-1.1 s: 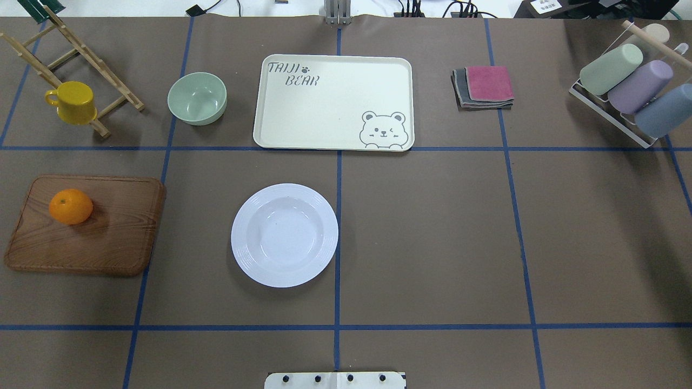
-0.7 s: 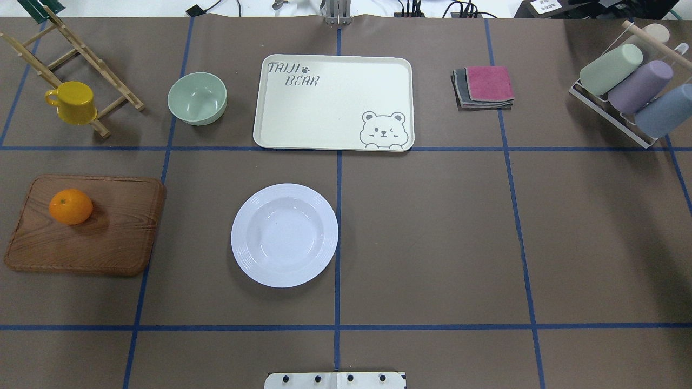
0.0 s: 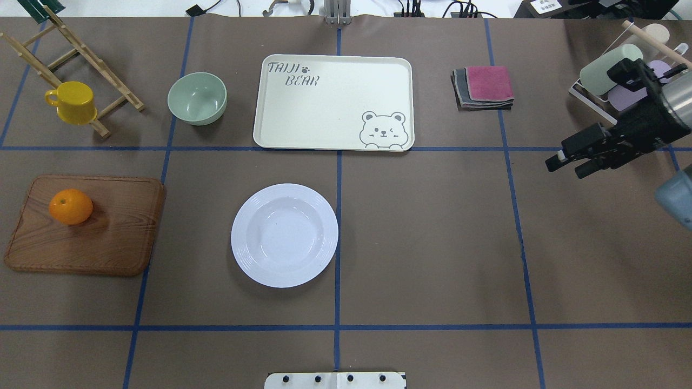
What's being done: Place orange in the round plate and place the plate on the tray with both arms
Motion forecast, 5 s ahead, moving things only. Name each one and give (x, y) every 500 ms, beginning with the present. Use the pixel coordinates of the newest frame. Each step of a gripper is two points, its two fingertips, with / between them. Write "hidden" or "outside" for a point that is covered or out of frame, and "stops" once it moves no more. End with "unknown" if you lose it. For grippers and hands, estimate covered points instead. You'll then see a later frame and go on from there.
orange: (71, 206) (71, 206) (71, 206) (71, 206) (72, 207) (102, 208) (161, 209) (220, 210) (256, 219) (269, 226) (272, 229)
robot's left gripper: outside (8, 165)/(51, 163) (30, 179)/(71, 176) (45, 189)/(85, 187) (54, 203)/(92, 200) (67, 206)/(99, 204) (122, 183)/(155, 178) (204, 200)/(238, 192) (245, 223)/(278, 215) (249, 224)/(288, 215) (240, 209)/(281, 199)
robot's right gripper: (546, 168)/(574, 175) (457, 165)/(486, 184) (402, 183)/(425, 206) (395, 192)/(419, 215) (395, 194)/(418, 216) (389, 194)/(412, 216) (358, 215)/(377, 234) (348, 220)/(369, 238) (334, 217)/(357, 234) (326, 222)/(350, 238) (319, 229)/(344, 245)

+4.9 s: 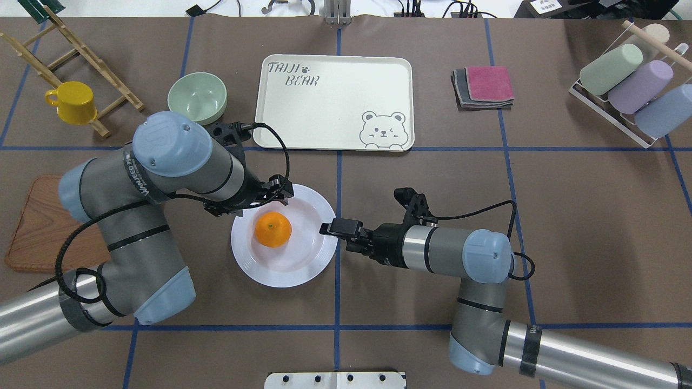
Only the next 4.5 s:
orange: (272, 229) (272, 229) (268, 227) (258, 206) (269, 143) (300, 91) (314, 93) (326, 94) stops
white round plate: (284, 234) (284, 234) (280, 232) (271, 211) (282, 151) (313, 100) (326, 101) (336, 102) stops
robot's left gripper: (242, 211)/(283, 201) (229, 205)/(270, 195) (226, 202)/(267, 193) (185, 179)/(227, 172) (129, 146)/(171, 145) (93, 130)/(135, 135) (88, 127)/(130, 132) (81, 125)/(123, 131) (53, 127)/(94, 138) outside
robot's right gripper: (321, 229)/(346, 244) (312, 230)/(337, 245) (302, 225)/(323, 238) (305, 221)/(307, 222) (310, 151)/(311, 152) (353, 109)/(353, 110) (351, 101)/(356, 110) (365, 101)/(391, 124) (435, 121)/(471, 131) (563, 127)/(601, 122)

